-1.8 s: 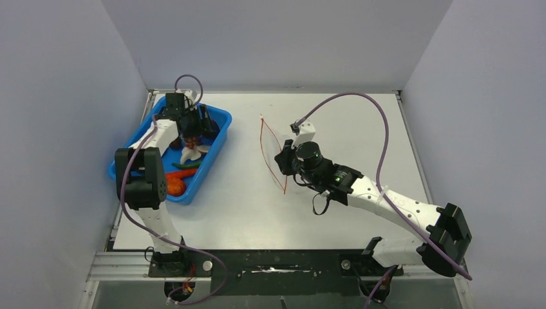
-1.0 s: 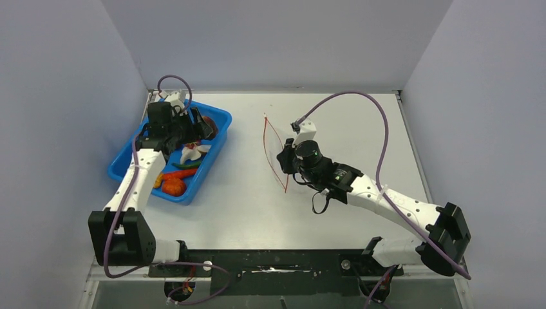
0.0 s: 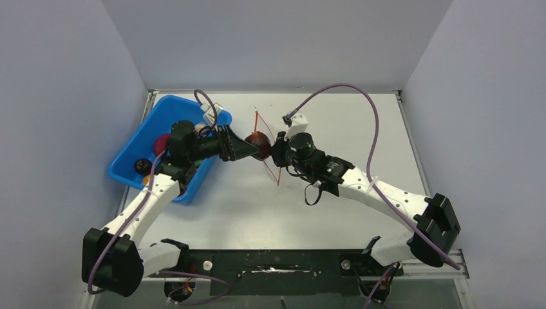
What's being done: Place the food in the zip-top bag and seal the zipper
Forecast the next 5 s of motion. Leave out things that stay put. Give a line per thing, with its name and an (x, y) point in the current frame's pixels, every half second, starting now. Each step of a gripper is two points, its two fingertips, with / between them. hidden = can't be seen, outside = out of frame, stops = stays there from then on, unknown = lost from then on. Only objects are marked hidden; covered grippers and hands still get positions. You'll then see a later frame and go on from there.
dark red apple: (258, 145) (255, 150) (254, 152) (258, 157) (288, 170) (288, 176) stops
robot's left gripper: (252, 148)/(258, 149) (246, 154)/(257, 153) (244, 155)/(256, 155) (245, 154)/(259, 154) (239, 150)/(252, 149) (227, 146)/(245, 146) (180, 132)/(199, 128) (169, 145)/(184, 140) (177, 154)/(190, 149) (180, 159)/(194, 154) (183, 158)/(191, 155)
robot's right gripper: (270, 150)/(271, 150) (266, 149)/(267, 148) (262, 149)/(264, 148) (264, 150)/(265, 150) (268, 148)/(269, 147) (280, 147)/(281, 146) stops

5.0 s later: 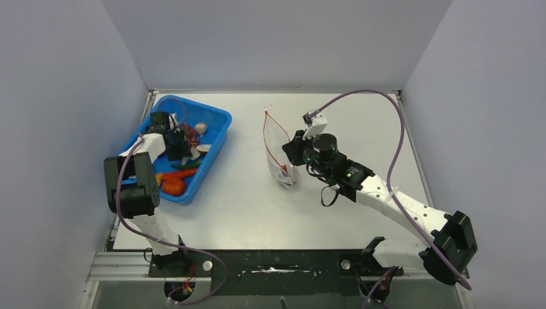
clear zip-top bag with red zipper: (281, 152) (279, 152) (280, 152) (277, 152) (272, 151) (268, 151) (268, 151) (271, 153) stops
dark red apple: (287, 174) (285, 173) (285, 175) (283, 175) (279, 173) (275, 173) (274, 172) (284, 175) stops
white oyster mushroom: (191, 154) (191, 152) (183, 140) (195, 129) (233, 127) (258, 129) (267, 134) (262, 140) (262, 145) (269, 154) (275, 159)
robot's left gripper: (183, 158)/(191, 155) (184, 157)/(190, 155) (177, 146)/(183, 143) (189, 136)/(194, 134) (230, 130)/(234, 129) (258, 134)/(260, 133) (263, 138)/(265, 137) (256, 146)/(259, 145) (253, 148)/(257, 147) (251, 148)/(261, 147) (240, 133)/(252, 133)
robot's right gripper: (284, 146)/(285, 146) (284, 146)/(286, 145) (285, 147)/(286, 147) (281, 147)/(282, 147) (274, 145)/(275, 145) (270, 145)/(271, 145) (269, 145)/(271, 145) (272, 144)/(273, 144) (273, 141)/(275, 141) (273, 142)/(275, 142) (279, 143)/(280, 143)

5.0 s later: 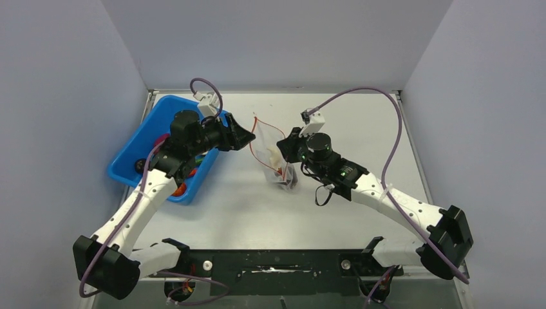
bunch of red grapes: hidden (188, 137) (188, 137) (188, 137) (188, 137) (188, 137) (189, 136) (189, 136) (189, 139) (188, 136) (192, 123)
robot's left gripper: (242, 135)/(254, 135) (199, 127)/(212, 124) (171, 141)/(182, 132) (170, 145)/(176, 138) (178, 150)/(184, 140) (182, 149)/(187, 141) (184, 147)/(187, 142) (182, 145)/(185, 141) (180, 146)/(182, 143) (179, 140)/(181, 137) (174, 118)/(177, 116)
robot's right gripper: (278, 143)/(279, 143) (286, 147)/(287, 147) (289, 146)/(290, 145) (289, 146)/(291, 145) (290, 146)/(291, 146) (290, 146)/(291, 146) (289, 146)/(291, 146) (289, 146)/(291, 146) (289, 146)/(291, 146) (289, 147)/(290, 146) (284, 146)/(285, 146)

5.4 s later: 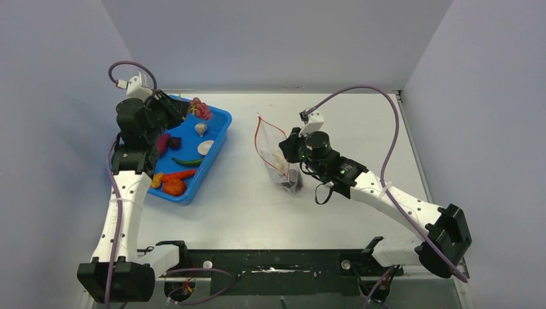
bunch of red grapes: (200, 109) (238, 121) (258, 132) (261, 142) (267, 148) (272, 170) (277, 175) stops
robot's left gripper: (185, 104)/(188, 103) (222, 112)/(225, 112) (243, 121)/(245, 120) (248, 130)/(250, 130) (256, 137)/(258, 137) (253, 137)/(261, 136) (231, 128)/(243, 127) (181, 126)/(197, 119) (180, 133)/(195, 126) (188, 129)/(200, 123) (194, 130)/(204, 124)
robot's right gripper: (280, 144)/(282, 144) (277, 145)/(279, 145) (277, 145)/(278, 145) (276, 144)/(278, 144) (276, 144)/(277, 143) (277, 144)/(279, 144) (287, 147)/(289, 146) (292, 146)/(294, 146) (293, 144)/(295, 144) (288, 138)/(289, 138) (280, 138)/(282, 137)

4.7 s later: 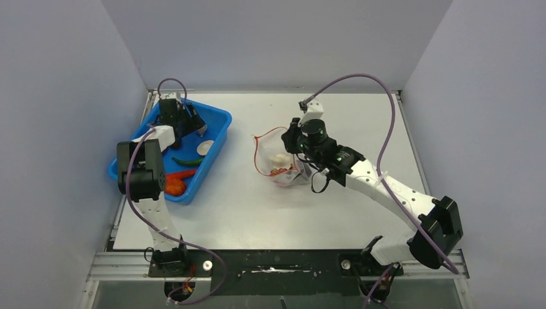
white garlic bulb: (200, 129) (200, 129) (200, 129) (198, 127) (206, 128) (229, 135) (254, 140) (266, 151) (271, 154) (275, 159) (277, 165)
robot's left gripper: (192, 129)/(204, 123) (195, 130)/(203, 125) (196, 131)/(204, 127) (191, 127)/(199, 123) (202, 131)/(209, 128) (225, 135)/(231, 133) (252, 141)/(257, 141) (261, 152)/(266, 152) (258, 154)/(266, 154) (253, 146)/(263, 146) (196, 131)/(211, 126)

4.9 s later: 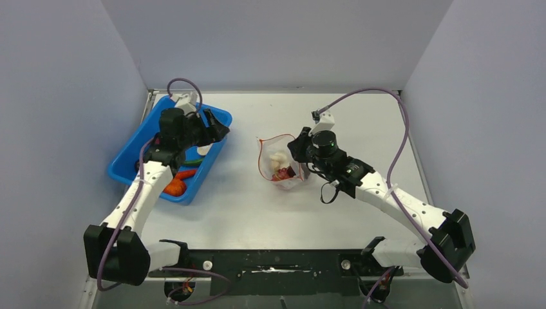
small dark purple fig: hidden (175, 143) (175, 143) (175, 143) (176, 143) (176, 143) (182, 140) (194, 135) (218, 132) (254, 138) (272, 145)
robot's left gripper: (213, 132)/(228, 129) (169, 138)/(186, 130) (165, 137)/(179, 130) (167, 147)/(180, 140) (168, 143)/(179, 137) (170, 143)/(179, 139) (175, 140)/(184, 136) (184, 134)/(194, 131) (211, 131)/(220, 130) (248, 132)/(255, 133) (269, 145)/(275, 148)

